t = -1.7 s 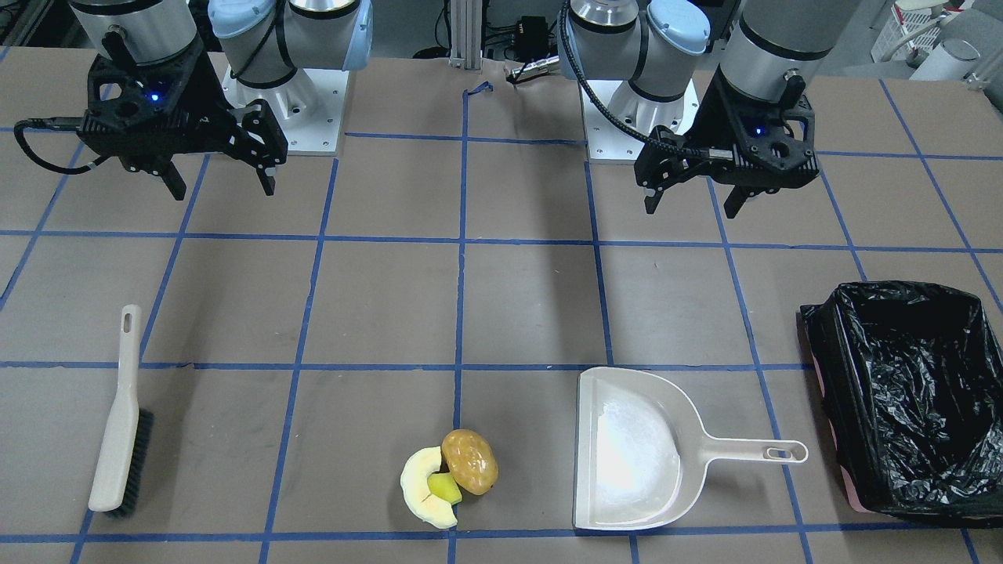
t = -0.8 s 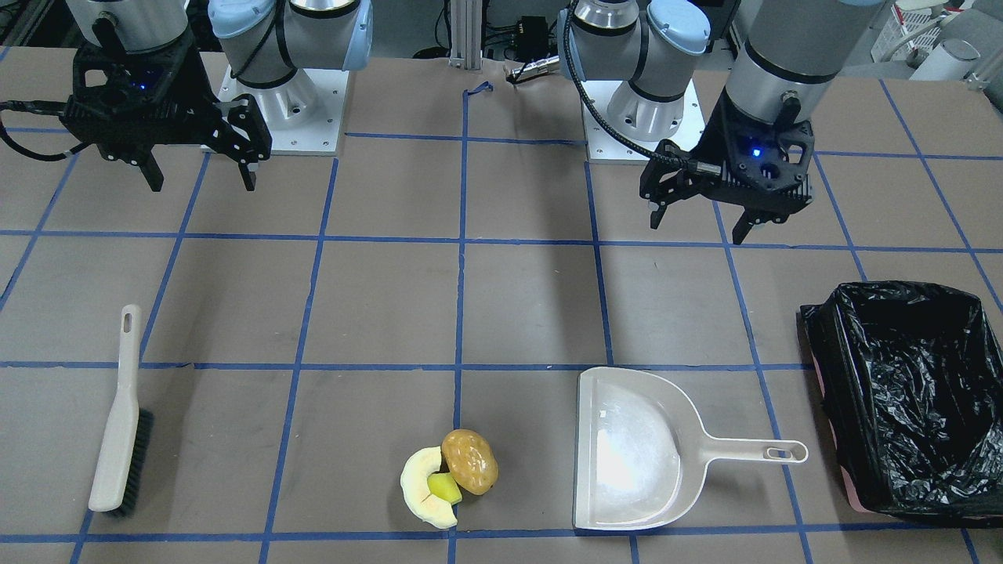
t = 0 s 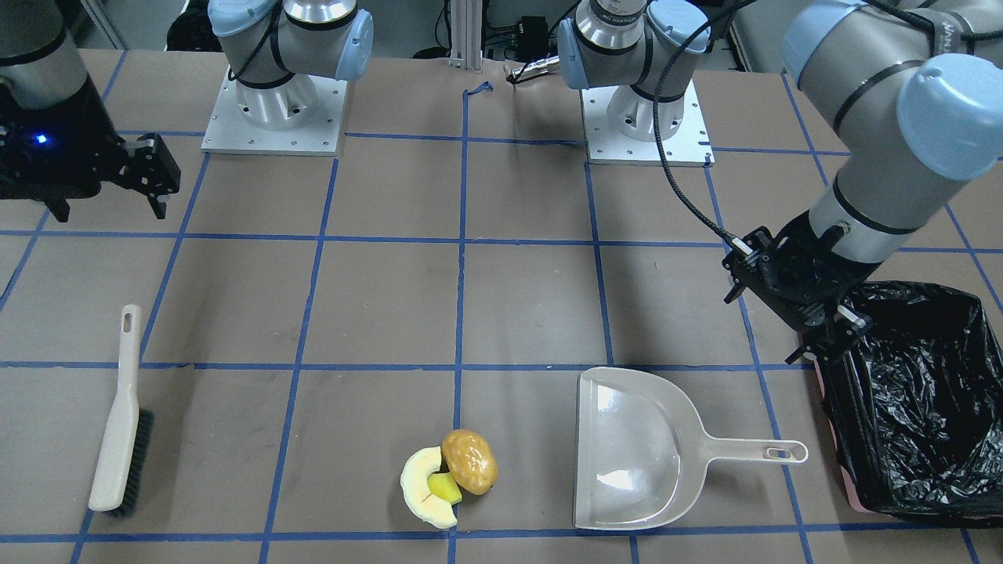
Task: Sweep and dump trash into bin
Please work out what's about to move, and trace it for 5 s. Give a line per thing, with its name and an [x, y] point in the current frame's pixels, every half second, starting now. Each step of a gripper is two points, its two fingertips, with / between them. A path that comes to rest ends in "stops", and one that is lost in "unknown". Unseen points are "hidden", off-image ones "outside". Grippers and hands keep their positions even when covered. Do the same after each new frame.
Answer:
robot's left gripper: [786, 360]/[731, 305] [797, 434]/[770, 367] [776, 459]/[763, 394] [777, 478]/[763, 414] [773, 488]/[760, 425] [770, 488]/[757, 426] [770, 484]/[759, 428] [769, 478]/[760, 435] [762, 476]/[755, 438] [758, 470]/[754, 445] [760, 470]/[755, 447]
robot's right gripper: [162, 216]/[73, 220] [132, 260]/[54, 273] [111, 308]/[43, 308] [139, 334]/[73, 333] [151, 343]/[86, 353] [163, 346]/[107, 355] [159, 349]/[115, 356] [157, 350]/[117, 356] [148, 351]/[130, 354] [143, 350]/[125, 353] [152, 360]/[134, 362]

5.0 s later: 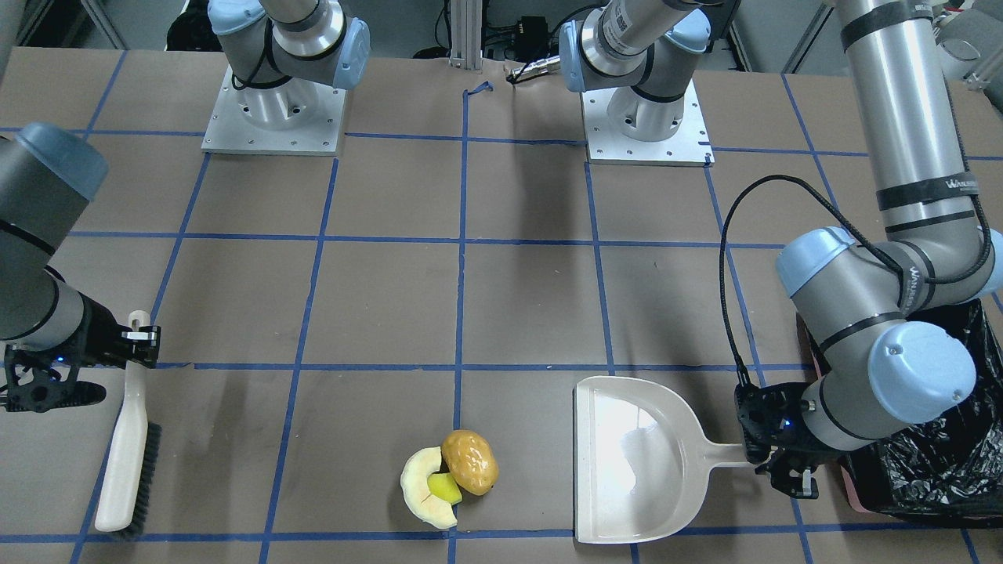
white hand brush: [128, 437] [209, 449] [288, 461] [343, 459] [376, 452] [398, 440] [430, 428] [470, 424] [507, 415] [541, 412] [575, 410]
white dustpan: [652, 457] [639, 453] [627, 450] [626, 457] [623, 461] stops
brown potato: [470, 461] [470, 461] [470, 461] [470, 461] [473, 460] [478, 459] [507, 458] [536, 450] [560, 442] [580, 440] [600, 437]
pale curved croissant: [423, 487] [423, 487] [423, 487] [423, 487] [428, 486] [434, 484] [462, 477] [501, 475] [534, 471] [550, 471] [564, 473]
yellow sponge piece: [445, 487] [445, 487] [445, 487] [445, 487] [448, 487] [451, 487] [475, 484] [501, 484] [522, 477] [545, 478] [567, 479]
robot's left gripper: [760, 470]/[755, 447] [745, 470]/[742, 447] [734, 468]/[731, 445] [732, 470]/[729, 447] [730, 472]/[726, 449] stops
robot's right gripper: [153, 361]/[134, 363] [213, 378]/[193, 381] [303, 382]/[285, 384] [360, 385]/[343, 387] [393, 379]/[375, 380] [416, 370]/[399, 370] [451, 358]/[434, 357] [489, 356]/[473, 354] [528, 346]/[512, 344] [567, 341]/[550, 339] [603, 340]/[587, 337]

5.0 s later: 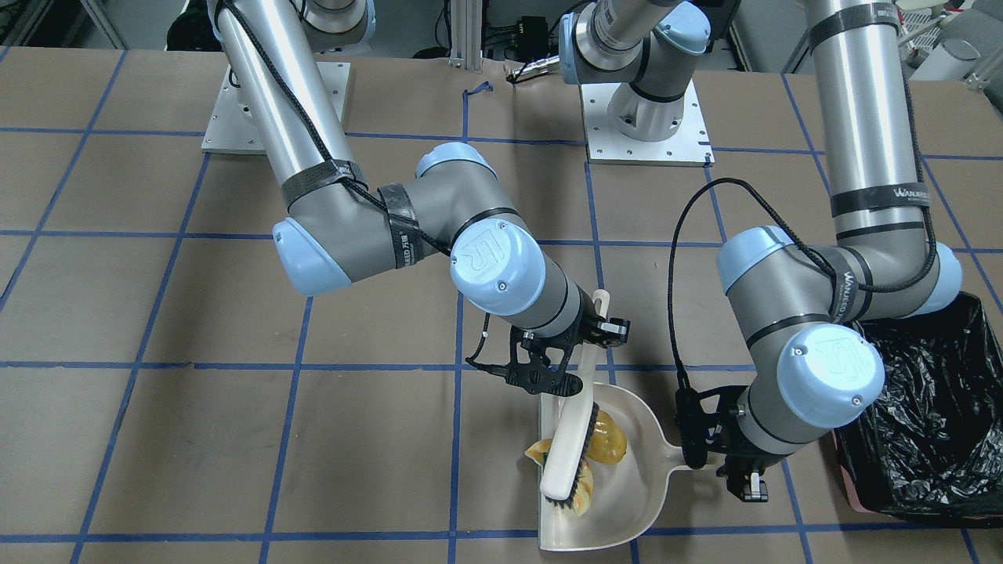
white hand brush: [575, 410] [593, 399] [612, 388] [627, 379] [627, 377] [597, 375] [529, 369] [407, 386] [285, 403] [207, 409] [132, 415]
white dustpan: [616, 464] [615, 463] [613, 462] [612, 462] [611, 462] [609, 461] [610, 461] [633, 461] [655, 462] [731, 431] [811, 397]
brown potato: [600, 437] [598, 435] [595, 433] [593, 432] [590, 431] [588, 432] [588, 431] [612, 430] [636, 429] [710, 395] [788, 358]
pale curved croissant: [564, 473] [564, 472] [563, 471] [563, 469] [562, 468] [560, 468] [564, 472] [586, 473] [607, 475] [684, 444] [765, 411]
yellow sponge piece: [567, 479] [569, 480] [570, 481] [570, 481] [572, 484] [566, 487] [548, 478] [575, 482] [602, 485] [685, 454] [772, 420]
robot's left gripper: [722, 472]/[718, 449] [722, 472]/[718, 449] [720, 472]/[716, 448] [719, 470]/[715, 447] [717, 470]/[713, 446] [715, 469]/[711, 446] [710, 470]/[706, 446] [721, 472]/[716, 448] [768, 463]/[760, 439] [839, 421]/[829, 396] [915, 381]/[901, 357]
robot's right gripper: [604, 340]/[587, 337] [627, 334]/[610, 330] [652, 316]/[635, 311] [673, 313]/[655, 307] [673, 304]/[655, 299] [649, 307]/[631, 301] [589, 300]/[572, 293] [482, 309]/[465, 302] [335, 323]/[317, 318] [210, 348]/[191, 345] [149, 344]/[131, 343]

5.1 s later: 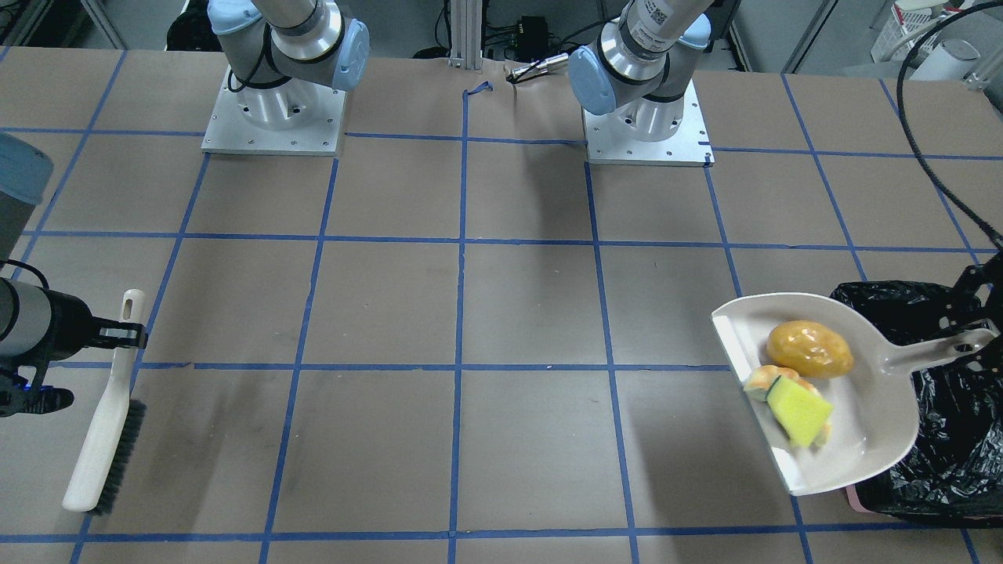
white dustpan: [834, 387] [903, 355] [955, 332] [970, 327] [985, 322] [986, 320] [985, 318] [985, 316] [969, 321] [932, 331] [829, 377]
brown potato: [810, 348] [889, 317] [947, 295] [963, 291] [978, 287] [949, 299] [910, 314] [890, 333] hidden hidden hidden
pale curved croissant: [788, 401] [873, 367] [934, 343] [947, 338] [960, 333] [934, 348] [900, 367] [878, 382] hidden hidden hidden
yellow sponge piece: [798, 410] [884, 374] [945, 348] [954, 345] [964, 342] hidden hidden hidden hidden hidden hidden
robot's left gripper: [944, 368]/[929, 345] outside outside outside outside outside outside outside outside outside [950, 400]/[942, 374]
robot's right gripper: [146, 342]/[128, 340] [145, 340]/[127, 339] [141, 344]/[123, 344] [141, 350]/[123, 350] [142, 351]/[124, 351] [145, 351]/[120, 351] [151, 351]/[110, 351] [136, 348]/[67, 346] [122, 305]/[47, 303] [139, 264]/[57, 262] [221, 254]/[136, 255]

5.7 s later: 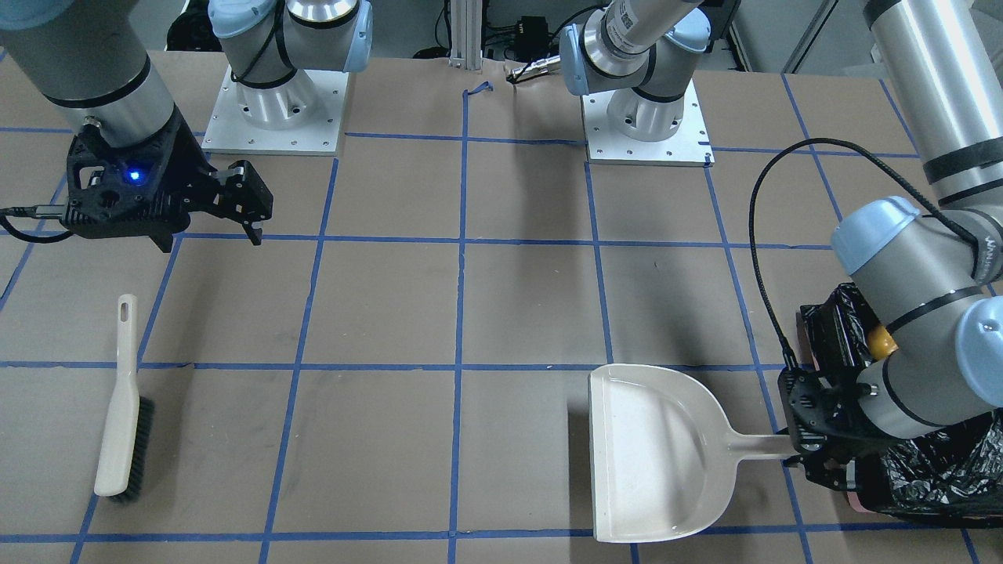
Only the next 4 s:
robot's left gripper: [790, 462]/[784, 438] [770, 463]/[765, 439] [765, 469]/[758, 433] [777, 465]/[764, 409] [780, 397]/[758, 342] [754, 315]/[709, 267] [714, 240]/[653, 214] [709, 219]/[647, 209] [728, 220]/[649, 208]

